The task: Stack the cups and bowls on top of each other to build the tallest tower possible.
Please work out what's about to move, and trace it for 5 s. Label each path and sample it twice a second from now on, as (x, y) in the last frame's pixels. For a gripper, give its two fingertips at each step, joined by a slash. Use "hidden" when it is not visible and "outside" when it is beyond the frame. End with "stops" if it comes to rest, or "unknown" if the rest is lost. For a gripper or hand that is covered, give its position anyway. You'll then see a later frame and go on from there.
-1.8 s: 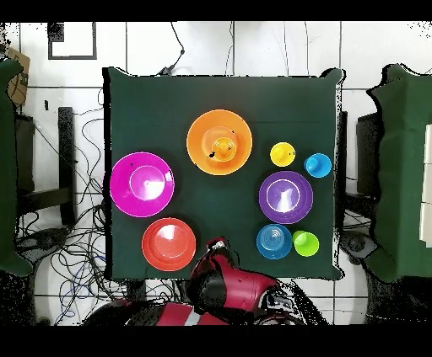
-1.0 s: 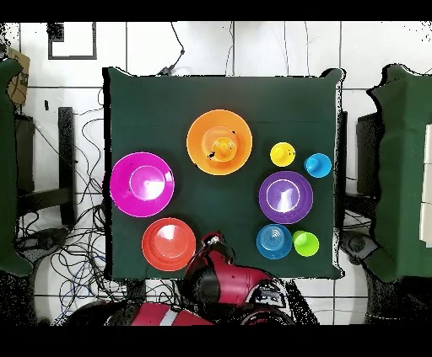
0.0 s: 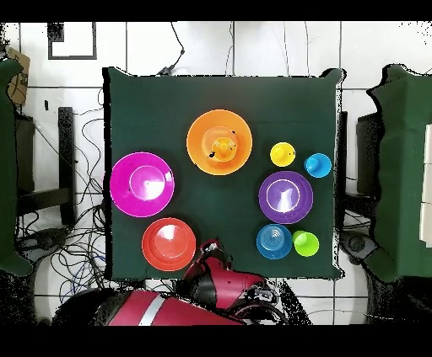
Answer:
gripper: (221, 239)/(227, 250) (227, 237)/(233, 248) (237, 232)/(243, 243) (229, 214)/(240, 221) (219, 191)/(232, 193) (225, 183)/(238, 185) (241, 194)/(255, 196) (236, 202)/(249, 203) (241, 207)/(254, 209) (253, 210)/(266, 212) (247, 206)/(259, 208)

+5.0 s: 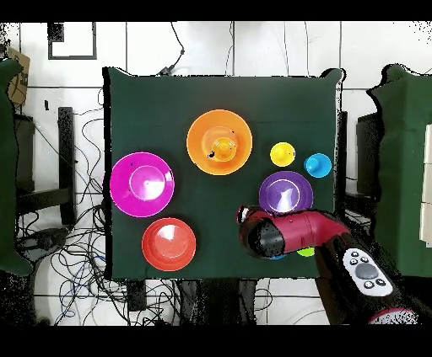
gripper: (248, 206)/(260, 208) (235, 198)/(247, 197) (227, 189)/(239, 185) (232, 184)/(244, 180) (259, 187)/(273, 184) (256, 201)/(269, 197) (254, 209)/(267, 205) (265, 210)/(277, 208) (262, 213)/(274, 210) (258, 216)/(271, 213) (258, 216)/(270, 215)

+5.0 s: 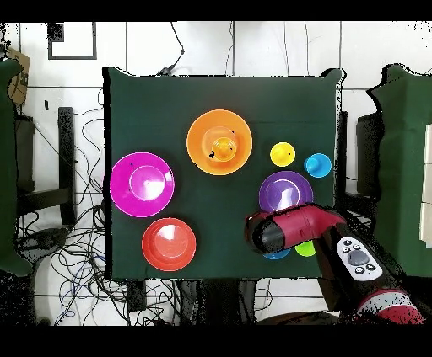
purple bowl: (286, 197) (286, 200) (287, 201) (288, 201) (288, 201) (286, 203) (284, 204) (289, 203) (295, 203) (297, 203) (303, 206)
gripper: (258, 217)/(270, 215) (255, 216)/(267, 214) (254, 215)/(266, 213) (255, 209)/(268, 208) (257, 202)/(270, 201) (258, 206)/(270, 205) (258, 211)/(270, 210) (263, 212)/(274, 212) (271, 207)/(275, 207) (271, 206)/(275, 206) (280, 207)/(280, 207)

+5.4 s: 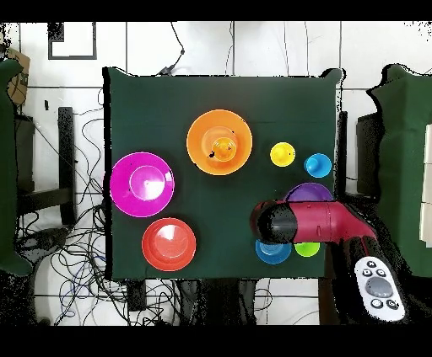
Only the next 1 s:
purple bowl: (308, 209) (285, 207) (259, 206)
gripper: (282, 208)/(282, 208) (258, 205)/(258, 205) (232, 201)/(232, 201)

